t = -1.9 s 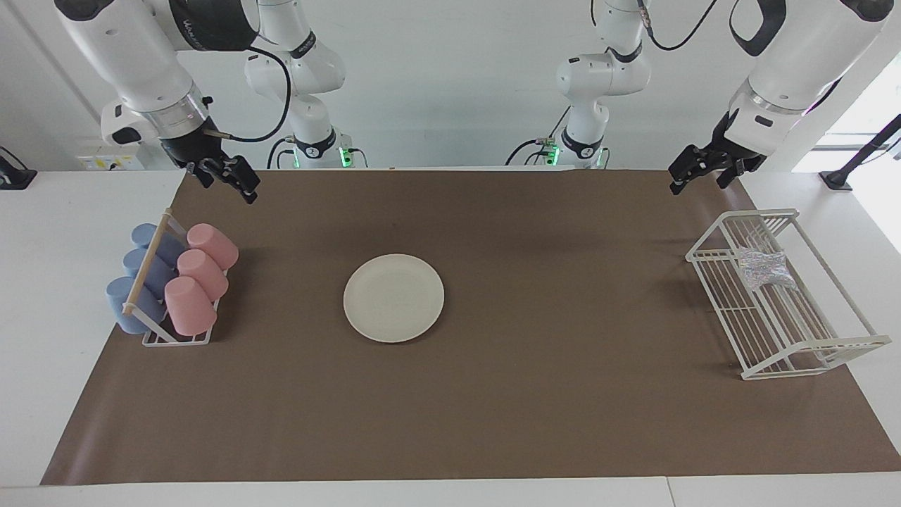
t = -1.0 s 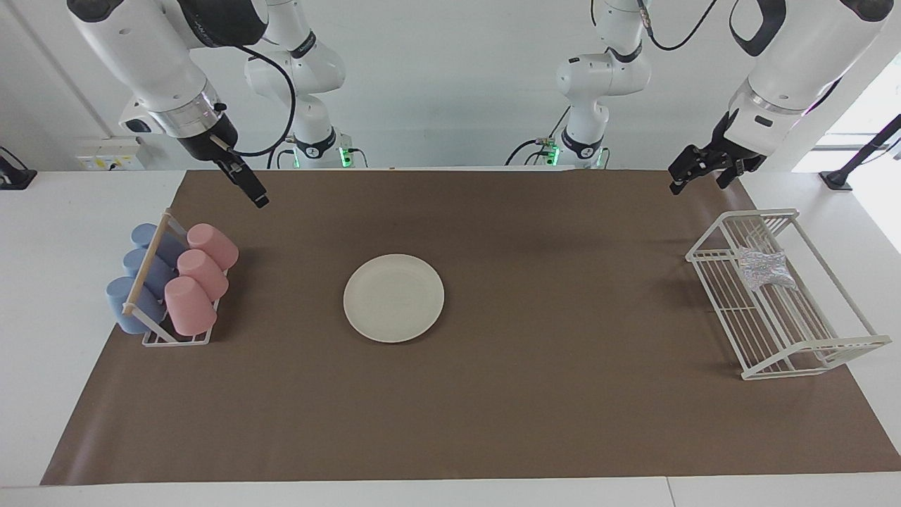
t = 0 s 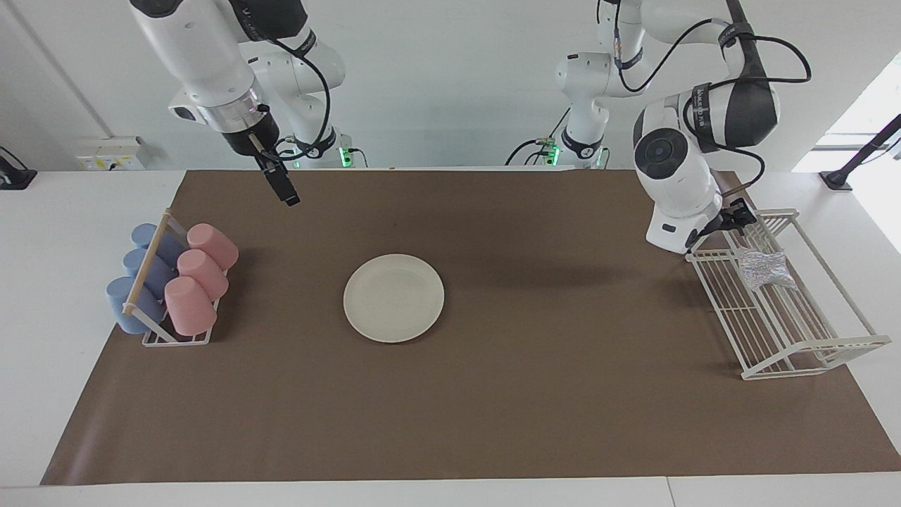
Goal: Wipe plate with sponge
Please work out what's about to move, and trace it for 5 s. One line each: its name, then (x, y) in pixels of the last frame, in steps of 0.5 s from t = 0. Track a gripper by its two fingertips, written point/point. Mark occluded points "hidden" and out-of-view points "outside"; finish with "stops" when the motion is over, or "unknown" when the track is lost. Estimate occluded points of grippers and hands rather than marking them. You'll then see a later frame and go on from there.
silver mesh sponge: (764, 269) (764, 269) (764, 269) (770, 268) (765, 266) (729, 256) (659, 242) (640, 237) (608, 230) (566, 216) (529, 195)
robot's left gripper: (692, 247)/(740, 230) (713, 262)/(759, 245) (727, 268)/(768, 252) (748, 262)/(749, 262) (744, 264)/(746, 263) (720, 246)/(721, 245) (660, 230)/(662, 230) (640, 226)/(640, 225) (611, 222)/(611, 222) (584, 208)/(584, 208) (550, 187)/(550, 188)
robot's right gripper: (276, 170)/(293, 202) (328, 156)/(335, 192) (355, 150)/(358, 186) (392, 148)/(391, 182) (389, 147)/(388, 181) (389, 148)/(387, 181) (389, 147)/(388, 181) (400, 146)/(400, 179) (403, 144)/(403, 177) (424, 143)/(425, 175) (474, 148)/(474, 177)

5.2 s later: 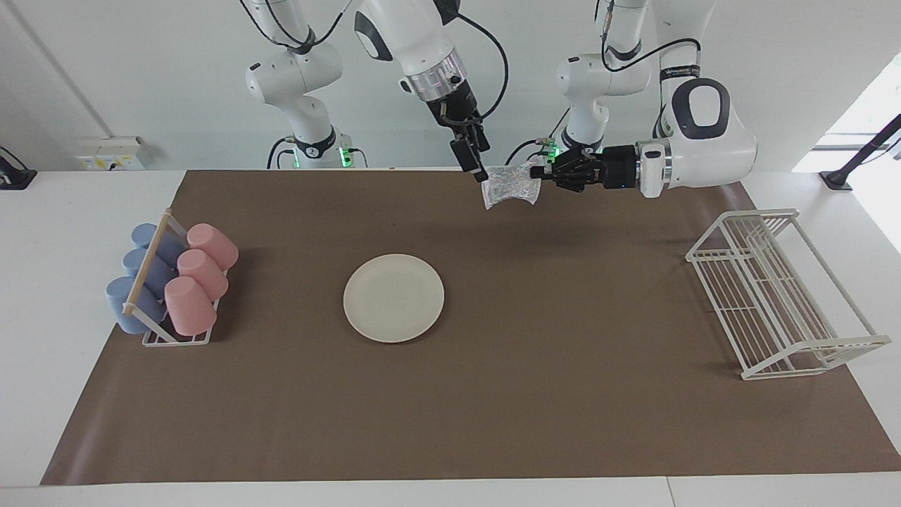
silver mesh sponge: (511, 184) (510, 177) (513, 175) (513, 175) (499, 186) (446, 233) (422, 283) (403, 297) (382, 305) (393, 298) (389, 299)
robot's left gripper: (535, 174)/(535, 175) (531, 164)/(531, 165) (537, 161)/(537, 162) (536, 159)/(536, 160) (540, 155)/(543, 170) (557, 167)/(571, 186) (564, 186)/(587, 197) (570, 193)/(599, 201) (574, 195)/(604, 203) (582, 198)/(613, 204) (584, 199)/(616, 205)
robot's right gripper: (485, 152)/(482, 180) (503, 160)/(502, 186) (507, 168)/(507, 180) (506, 174)/(506, 178) (491, 188)/(491, 191) (435, 236)/(436, 239) (410, 290)/(411, 292) (391, 302)/(392, 304) (386, 302)/(388, 304) (395, 299)/(397, 301) (375, 306)/(376, 308)

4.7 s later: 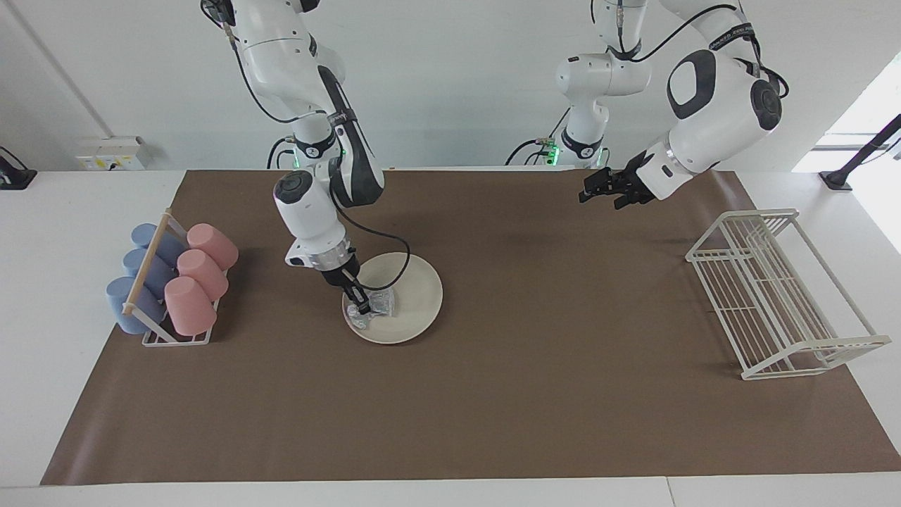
silver mesh sponge: (370, 306) (406, 292) (413, 273) (394, 201) (415, 178) (432, 172) (430, 174) (429, 175) (433, 178) (457, 193) (522, 203)
robot's left gripper: (583, 199)/(616, 205) (584, 199)/(616, 205) (590, 200)/(622, 206) (570, 193)/(591, 202) (541, 184)/(544, 194) (479, 174)/(483, 184) (448, 169)/(454, 177) (445, 174)/(446, 175) (447, 175)/(447, 175) (480, 198)/(481, 198) (538, 205)/(539, 204)
robot's right gripper: (364, 310)/(365, 312) (400, 296)/(401, 298) (405, 276)/(406, 278) (381, 194)/(382, 197) (421, 172)/(421, 175) (422, 175)/(423, 178) (421, 176)/(421, 179) (420, 177)/(421, 180) (392, 166)/(406, 191) (284, 178)/(314, 200) (241, 189)/(282, 199)

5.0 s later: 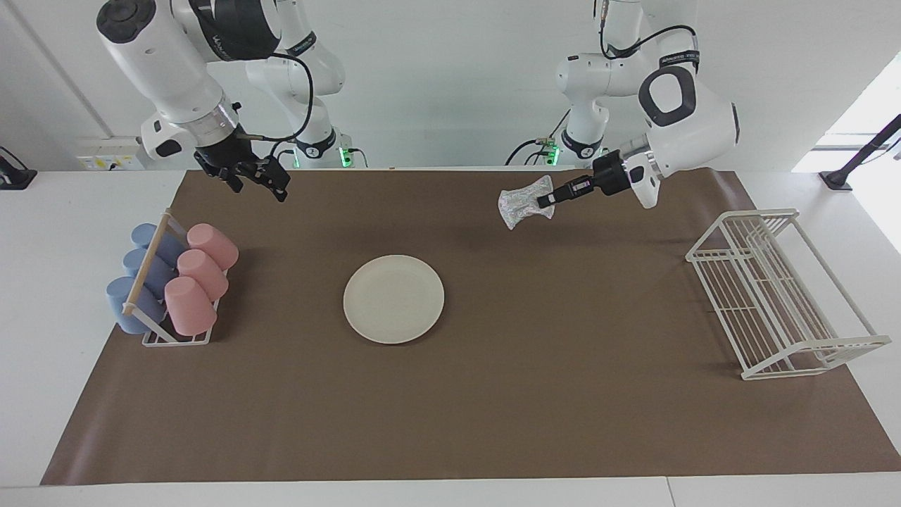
silver mesh sponge: (527, 203) (592, 204) (662, 211) (733, 222) (771, 252) (774, 265) (765, 265) stops
robot's left gripper: (540, 204)/(541, 204) (600, 205)/(601, 205) (666, 207)/(669, 206) (738, 204)/(741, 202) (776, 248)/(779, 247) (767, 259)/(770, 257) (752, 262)/(771, 254) (731, 267)/(777, 246) (700, 264)/(742, 242) (667, 224)/(705, 206) (656, 179)/(696, 169)
robot's right gripper: (241, 190)/(282, 198) (212, 210)/(261, 206) (204, 220)/(256, 214) (196, 215)/(247, 212) stops

